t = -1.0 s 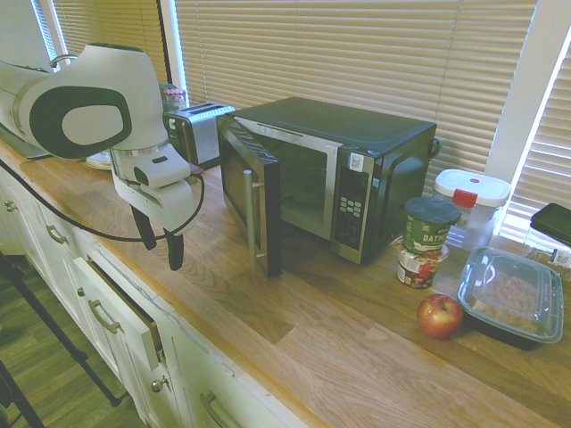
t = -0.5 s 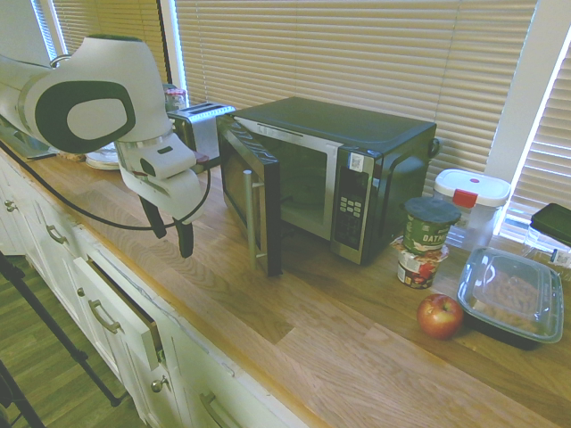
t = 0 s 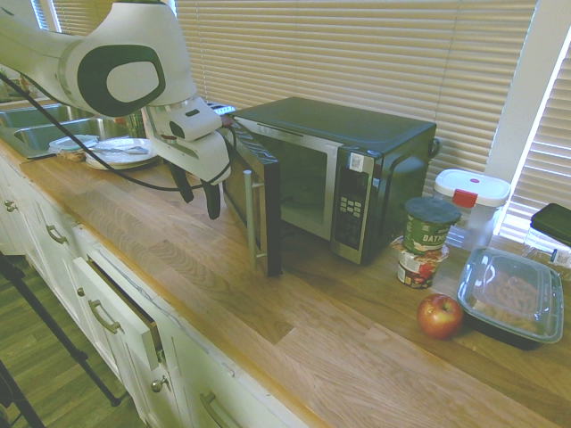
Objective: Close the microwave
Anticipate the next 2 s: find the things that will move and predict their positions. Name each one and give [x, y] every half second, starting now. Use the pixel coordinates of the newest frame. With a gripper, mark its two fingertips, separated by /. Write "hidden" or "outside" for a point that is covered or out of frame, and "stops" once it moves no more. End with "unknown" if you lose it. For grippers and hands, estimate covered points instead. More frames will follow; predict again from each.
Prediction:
black microwave door with silver handle: [249, 191] [253, 191] [266, 187] [276, 181] [278, 179]
gripper: [215, 212]/[192, 197] [244, 190]/[221, 176] [266, 180]/[243, 167] [288, 177]/[265, 164] [287, 178]/[265, 164]

